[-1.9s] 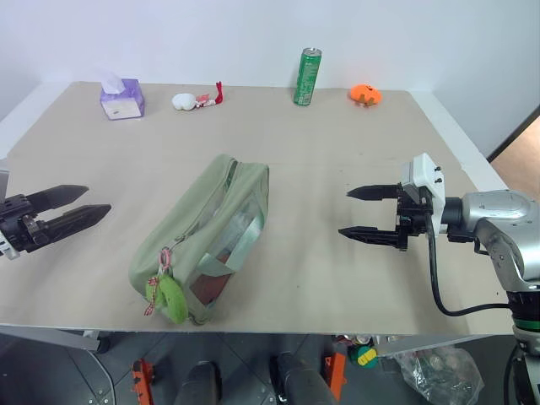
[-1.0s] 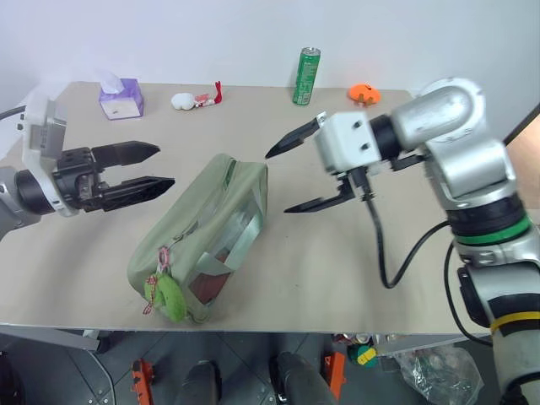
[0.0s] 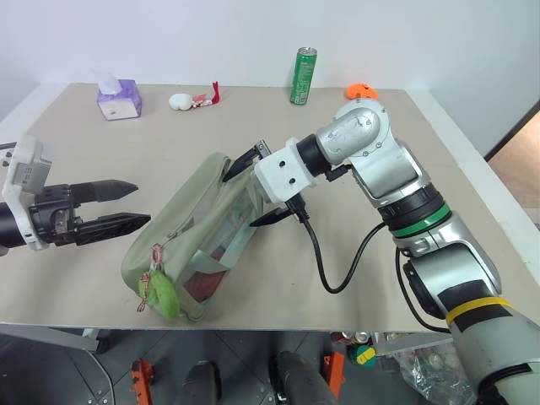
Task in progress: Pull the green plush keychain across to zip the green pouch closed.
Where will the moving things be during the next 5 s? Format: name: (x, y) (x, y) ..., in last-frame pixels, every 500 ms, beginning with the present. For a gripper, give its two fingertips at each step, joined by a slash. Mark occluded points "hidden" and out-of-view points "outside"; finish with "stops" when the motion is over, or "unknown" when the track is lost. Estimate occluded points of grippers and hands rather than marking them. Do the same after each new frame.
green zippered pouch: (196, 235) (197, 237) (226, 203) (260, 175) (249, 180) (239, 185) (233, 189) stops
green plush keychain: (159, 293) (163, 285) (180, 228) (205, 186) (184, 176) (162, 167) (154, 166) (155, 164) (156, 162) (158, 164) (160, 166)
left gripper: (138, 187)/(151, 218) (143, 182)/(156, 214) (149, 183)/(162, 211) (157, 183)/(170, 208) (159, 183)/(172, 208) (160, 183)/(175, 208) (162, 182)/(177, 207) (165, 178)/(178, 204) (165, 171)/(177, 197) (157, 155)/(169, 177) (149, 138)/(160, 157)
right gripper: (223, 181)/(249, 225) (230, 202)/(234, 208) (262, 173)/(261, 180) (294, 159)/(291, 167) (273, 170)/(270, 177) (252, 181)/(249, 187) (256, 184)/(253, 195) (295, 177)/(290, 198) (315, 179)/(309, 203) (306, 191)/(301, 206) (297, 203)/(294, 208)

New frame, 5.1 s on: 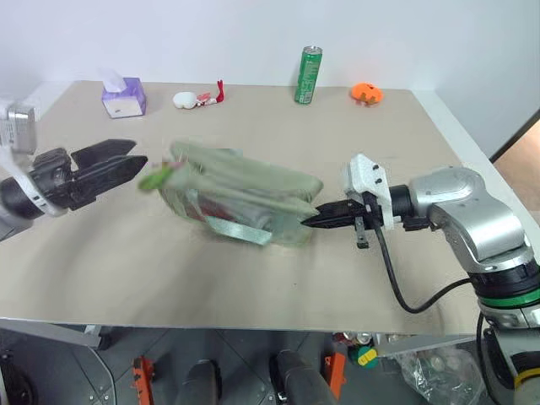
green zippered pouch: (239, 194) (237, 203) (234, 205) (230, 205) (229, 205) stops
green plush keychain: (156, 178) (155, 201) (152, 205) (148, 202) (146, 195) (143, 188) (164, 168) (190, 159) (197, 163) (203, 160) (202, 160)
left gripper: (137, 143)/(148, 159) (128, 152)/(141, 166) (135, 190)/(148, 212) (140, 196)/(151, 218) (141, 193)/(147, 206) (141, 190)/(143, 193) (164, 170)/(167, 173) (192, 164)/(194, 167) (197, 175)/(200, 179) (188, 152)/(197, 175) (135, 190)/(146, 208)
right gripper: (305, 218)/(300, 223) (306, 199)/(302, 203) (302, 194)/(298, 198) (298, 194)/(295, 198) (297, 195)/(293, 199) (295, 196)/(292, 200) stops

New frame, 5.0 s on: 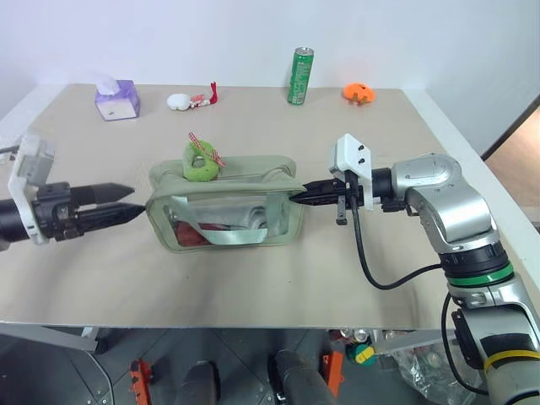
green zippered pouch: (226, 203) (224, 203) (228, 205) (235, 205) (238, 204) stops
green plush keychain: (202, 160) (200, 160) (204, 162) (210, 162) (215, 160) (216, 160) (215, 160) (213, 158) (211, 157) (219, 154) (234, 160)
left gripper: (135, 190)/(146, 208) (154, 202)/(165, 220) (169, 208)/(172, 211) (175, 207)/(178, 209) (179, 207)/(182, 209) stops
right gripper: (292, 195)/(289, 199) (291, 195)/(288, 199) (295, 194)/(291, 203) (307, 166)/(298, 198) (323, 86)/(309, 141) (245, 97)/(247, 158) (223, 125)/(235, 179) (209, 131)/(219, 177) (210, 163)/(213, 170) (226, 157)/(229, 164) (266, 143)/(268, 149)

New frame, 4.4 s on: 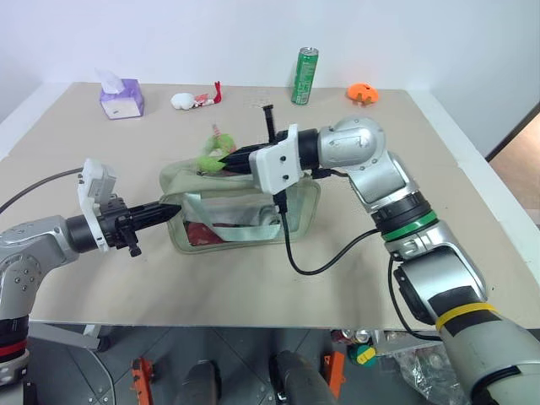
green zippered pouch: (240, 202) (242, 201) (243, 201) (245, 201) (247, 201) (249, 201) (250, 201) (251, 201) (254, 202) (258, 203) (260, 208)
green plush keychain: (216, 153) (231, 159) (246, 165) (259, 170) (261, 170) (263, 170) (263, 170) (272, 172) (312, 179) (351, 186) (344, 235)
left gripper: (179, 205)/(181, 208) (181, 204)/(184, 207) (184, 204)/(186, 206) (186, 203)/(189, 206) (189, 203)/(191, 205) (191, 202)/(194, 205) (192, 202)/(194, 205) (192, 203)/(195, 205) (195, 204)/(198, 206) (199, 205)/(201, 207) (201, 205)/(203, 208)
right gripper: (218, 160)/(221, 167) (258, 146)/(260, 152) (298, 132)/(299, 138) (325, 122)/(325, 130) (287, 126)/(290, 156) (254, 134)/(260, 176) (247, 152)/(251, 178) (257, 165)/(258, 172) (299, 170)/(302, 177) (342, 175)/(345, 181) (338, 223)/(342, 229)

